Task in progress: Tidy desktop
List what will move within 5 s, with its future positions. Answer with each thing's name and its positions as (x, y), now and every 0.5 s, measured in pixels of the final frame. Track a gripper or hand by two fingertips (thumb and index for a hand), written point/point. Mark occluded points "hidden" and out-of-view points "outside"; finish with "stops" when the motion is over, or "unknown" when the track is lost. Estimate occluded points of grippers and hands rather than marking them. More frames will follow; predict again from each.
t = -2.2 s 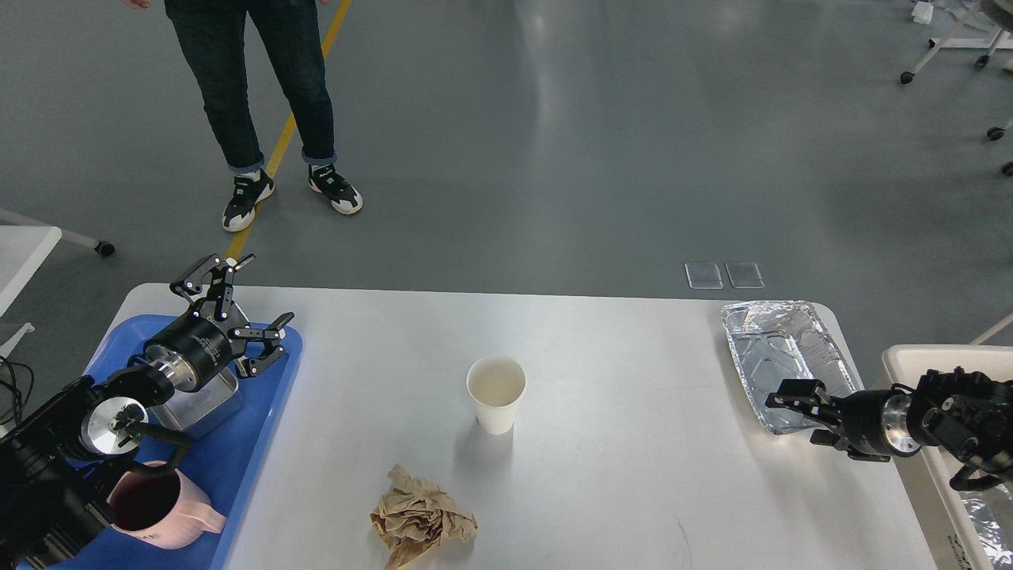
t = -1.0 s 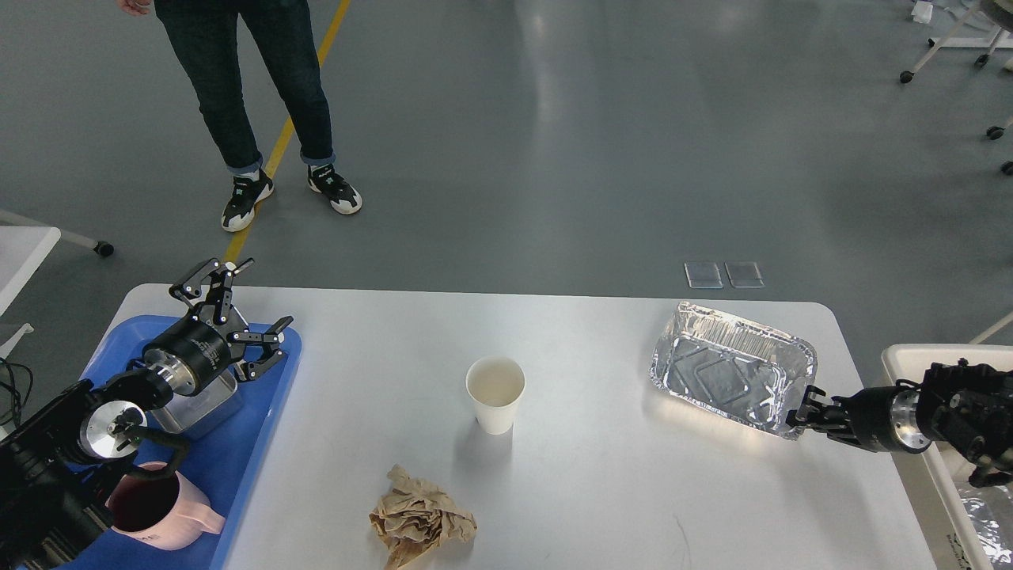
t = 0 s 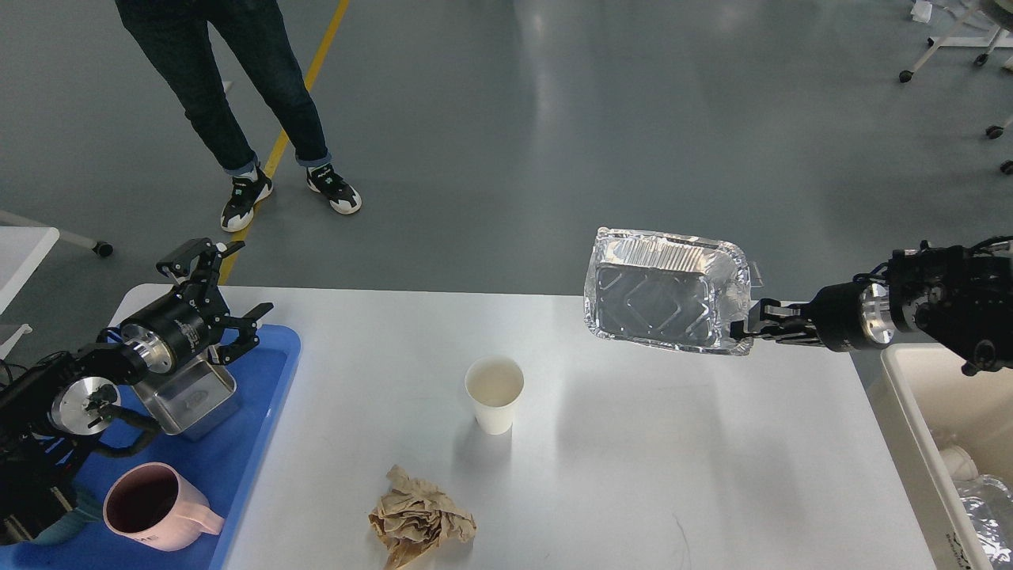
aluminium foil tray: (668, 291) (611, 302) (611, 302) (608, 285) (608, 270) (606, 264) (605, 265) (623, 302) (631, 303) (640, 299) (643, 300)
robot's left gripper: (247, 247)/(273, 303) (157, 199)/(188, 256) (236, 251)/(243, 310) (236, 265)/(203, 314) (80, 286)/(21, 328) (67, 263)/(3, 299) (305, 283)/(249, 300) (417, 344)/(362, 349) (468, 358)/(413, 363) (491, 376)/(440, 378) (476, 374)/(463, 374)
robot's right gripper: (730, 330)/(730, 330) (674, 333)/(674, 333) (674, 332)/(674, 332) (670, 314)/(670, 314) (671, 300)/(671, 300) (670, 295)/(670, 295) (666, 291)/(666, 291) (688, 333)/(688, 333) (695, 333)/(695, 333) (705, 330)/(705, 330) (705, 330)/(705, 330)

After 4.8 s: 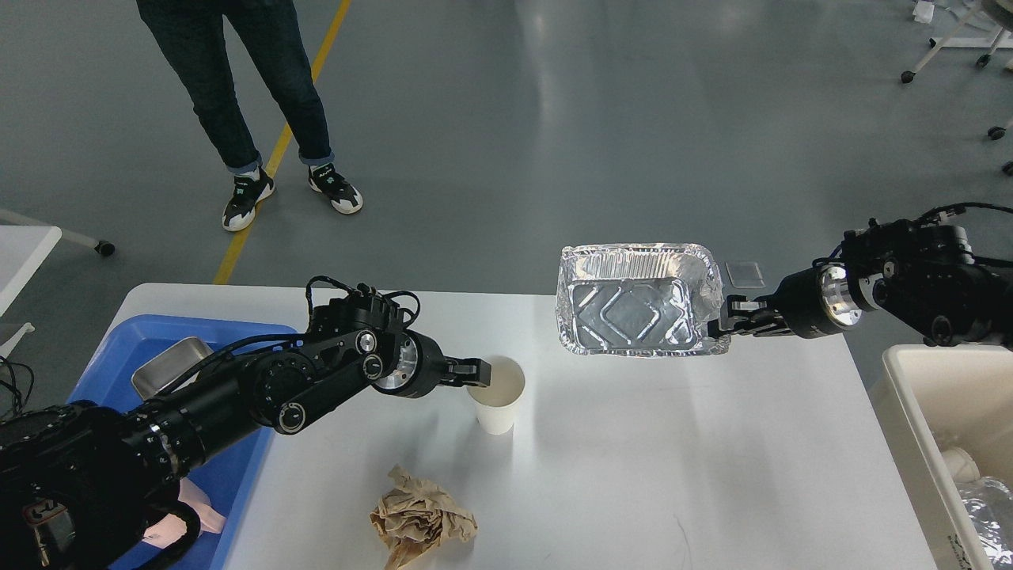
aluminium foil tray: (641, 299) (646, 301) (649, 302) (641, 306) (634, 307) (607, 315) (572, 331) (562, 334) (564, 333) stops
white paper cup: (495, 394) (482, 390) (433, 351) (339, 177) (471, 144) (592, 212) (600, 258) (585, 281) (591, 289) (602, 294) (612, 296)
hand on the left: outside outside outside outside outside outside (130, 0)/(125, 6) (127, 1)/(123, 11) (119, 4)/(115, 16) (109, 7)/(106, 19) (99, 10)/(98, 22)
robot's left gripper: (475, 379)/(450, 378) (462, 387)/(462, 387) (407, 364)/(407, 364) (301, 183)/(301, 183) (482, 139)/(482, 139) (593, 216)/(592, 215) (576, 252)/(574, 252) (566, 267)/(561, 266) (567, 278)/(543, 276) (604, 260)/(539, 263) (616, 216)/(551, 228)
robot's right gripper: (705, 330)/(705, 330) (710, 331)/(710, 331) (713, 332)/(713, 332) (704, 337)/(704, 337) (697, 338)/(697, 338) (673, 338)/(673, 338) (635, 359)/(635, 359) stops

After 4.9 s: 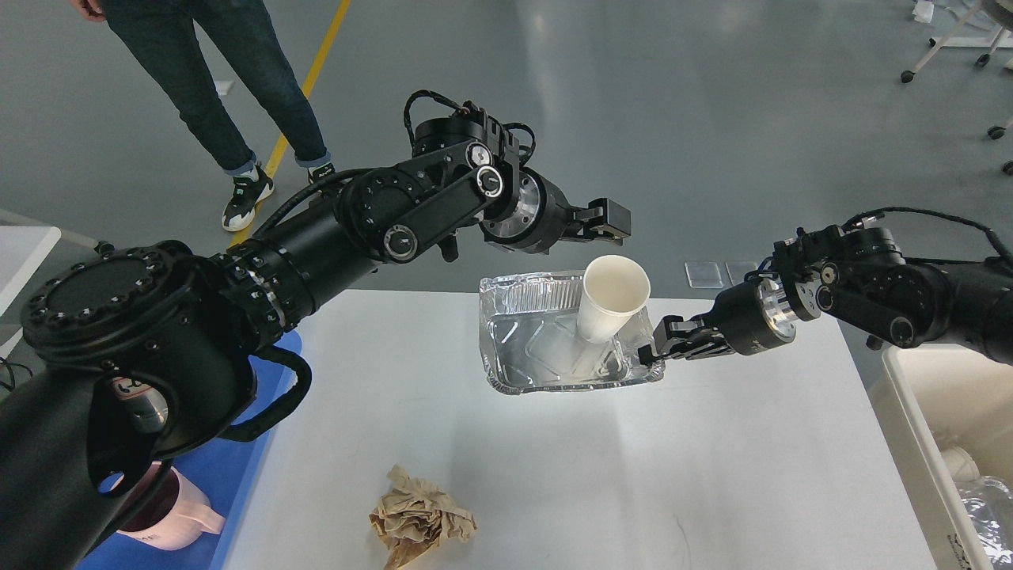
aluminium foil tray: (568, 331) (573, 324) (580, 320) (582, 316) (583, 318) (584, 322) (585, 322) (584, 318) stops
white paper cup: (611, 298) (617, 293) (625, 291) (628, 292) (629, 296) (632, 303) (635, 307) stops
hand on the left: (101, 10)/(100, 22) (90, 9)/(91, 21) (81, 6)/(83, 19) (80, 3)/(82, 16) (83, 4)/(83, 15) (94, 2)/(90, 13) (112, 0)/(109, 10) outside outside (198, 36)/(196, 51) outside
robot's left gripper: (615, 234)/(549, 243) (543, 180)/(489, 200) (351, 266)/(301, 279) (130, 274)/(78, 293) (184, 310)/(131, 326) (413, 415)/(362, 402) (441, 476)/(388, 460) (441, 499)/(387, 479) (432, 486)/(399, 472) (422, 495)/(404, 486) (420, 492)/(420, 492)
robot's right gripper: (635, 358)/(635, 358) (640, 352)/(640, 352) (647, 350)/(647, 350) (649, 346)/(649, 346) (649, 346)/(649, 346) (650, 351)/(650, 351) (651, 351)/(651, 351) stops

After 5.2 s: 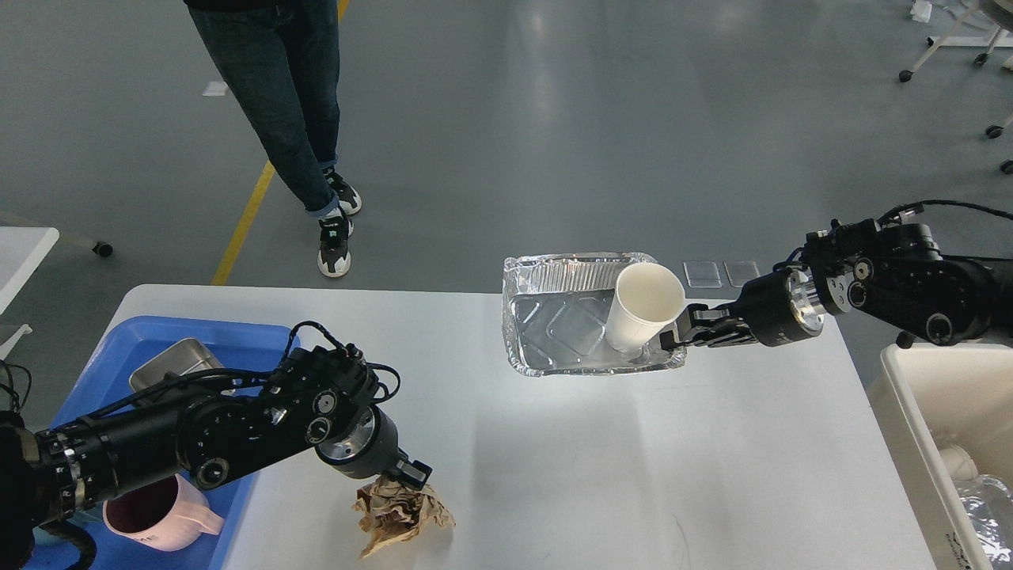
aluminium foil tray: (592, 314) (591, 323) (580, 329) (579, 329) (582, 325) (585, 323) (584, 323) (584, 322) (583, 326) (643, 249) (843, 194)
white paper cup: (644, 306) (643, 315) (632, 321) (632, 323) (635, 320) (639, 328) (641, 334) (645, 347) (644, 350) (687, 285) (863, 238)
crumpled brown paper: (402, 510) (332, 398) (332, 197) (489, 182) (559, 268) (561, 293) (569, 302) (596, 315) (595, 318) (653, 246) (860, 197)
robot's left gripper: (416, 477)/(416, 477) (314, 358)/(314, 358) (325, 150)/(325, 150) (505, 140)/(505, 140) (572, 223)/(572, 223) (569, 258)/(565, 256) (603, 257)/(541, 239) (601, 246)/(538, 241) outside/(642, 50) (349, 51)/(413, 99) (267, 153)/(326, 192)
robot's right gripper: (656, 343)/(656, 343) (655, 356)/(655, 356) (645, 357)/(645, 357) (644, 357)/(644, 357) (646, 354)/(646, 354) (651, 350)/(651, 350) (650, 350)/(650, 350) (651, 350)/(651, 350) (649, 354)/(649, 354) (678, 304)/(678, 304) (875, 255)/(875, 255)

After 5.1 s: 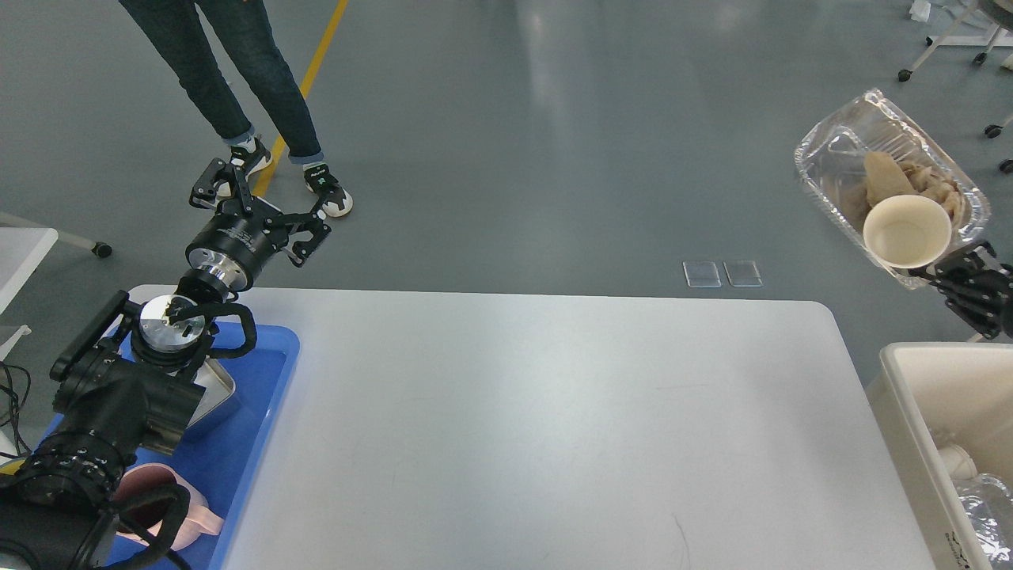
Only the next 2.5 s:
aluminium foil tray: (891, 185) (1011, 293) hidden (1004, 422) (1009, 470) (1011, 506)
white paper cup: (907, 230) (1011, 336) hidden hidden hidden hidden
hand on the left: outside outside (167, 2)/(165, 8) (171, 14)/(174, 27) (171, 43)/(174, 59) (196, 62)/(198, 81)
hand on the right: outside (302, 3)/(302, 11) (331, 4)/(334, 13) (330, 8)/(335, 19) (332, 19)/(340, 33) (366, 38)/(375, 54)
robot's left gripper: (267, 157)/(325, 196) (241, 161)/(300, 201) (213, 161)/(274, 201) (214, 157)/(275, 198) (213, 151)/(273, 193) (212, 137)/(275, 180)
robot's right gripper: (925, 269)/(925, 269) outside outside outside outside outside/(820, 36)

